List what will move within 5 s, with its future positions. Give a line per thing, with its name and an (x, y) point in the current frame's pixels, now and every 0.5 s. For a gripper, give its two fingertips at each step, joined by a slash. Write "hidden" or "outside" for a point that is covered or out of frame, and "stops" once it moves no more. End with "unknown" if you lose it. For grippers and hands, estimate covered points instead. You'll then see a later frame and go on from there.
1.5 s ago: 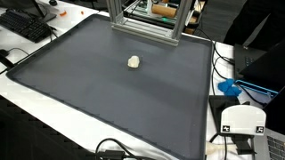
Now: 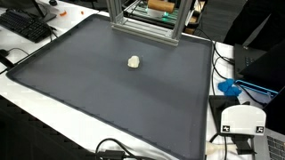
wooden dough roller: (162, 2) (159, 6) (154, 16) (153, 19) (149, 28) (138, 38) (134, 44) (133, 47) (134, 49) stops
gripper: outside outside outside outside outside (132, 11)/(147, 14) (127, 19)/(141, 23) (125, 25)/(139, 29) (126, 26)/(140, 30) (128, 26)/(141, 30) (128, 28)/(142, 32)

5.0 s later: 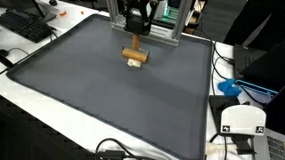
wooden dough roller: (135, 50) (132, 56) (131, 57) (131, 56) (132, 56) (133, 55) (134, 54) (135, 54) (136, 52) (137, 52) (139, 47)
gripper: (128, 28)/(142, 32) (126, 33)/(139, 37) (125, 34)/(137, 39) (128, 32)/(140, 37) (130, 31)/(141, 36) (132, 29)/(143, 34) (137, 29)/(147, 35) (137, 28)/(148, 33) (138, 26)/(149, 31) (139, 26)/(150, 31) (140, 20)/(151, 25)

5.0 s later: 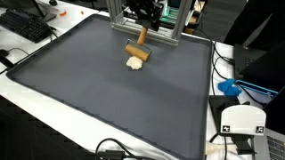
wooden dough roller: (139, 47) (141, 48) (140, 50) (137, 53) (134, 57) (137, 53) (140, 50) (141, 48) (142, 48) (140, 49) (138, 51)
gripper: (140, 20)/(151, 25) (141, 23)/(152, 27) (140, 24)/(152, 29) (138, 27)/(149, 32) (135, 31)/(147, 36) (138, 26)/(149, 31) (141, 24)/(152, 28) (141, 22)/(153, 26) (141, 22)/(153, 27) (140, 23)/(151, 28) (139, 24)/(150, 29)

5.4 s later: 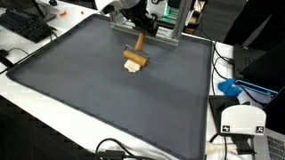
wooden dough roller: (137, 52) (135, 55) (129, 62) (132, 60) (135, 55) (137, 52) (138, 50) (137, 51) (136, 52) (134, 55) (132, 57)
gripper: (137, 26)/(149, 30) (136, 28)/(147, 33) (134, 36)/(144, 41) (135, 34)/(146, 39) (138, 28)/(149, 32) (140, 24)/(151, 28) (140, 24)/(151, 28) (139, 24)/(150, 29) (138, 26)/(149, 30) (136, 28)/(147, 32) (134, 30)/(145, 35)

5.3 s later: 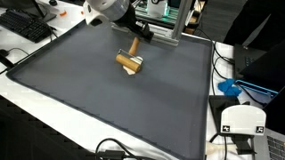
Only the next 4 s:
wooden dough roller: (130, 58) (133, 44) (141, 25) (149, 12) (157, 6) (162, 5) (165, 4) (165, 6) (164, 7)
gripper: (133, 30)/(144, 35) (134, 14)/(146, 19) outside outside outside outside outside outside outside

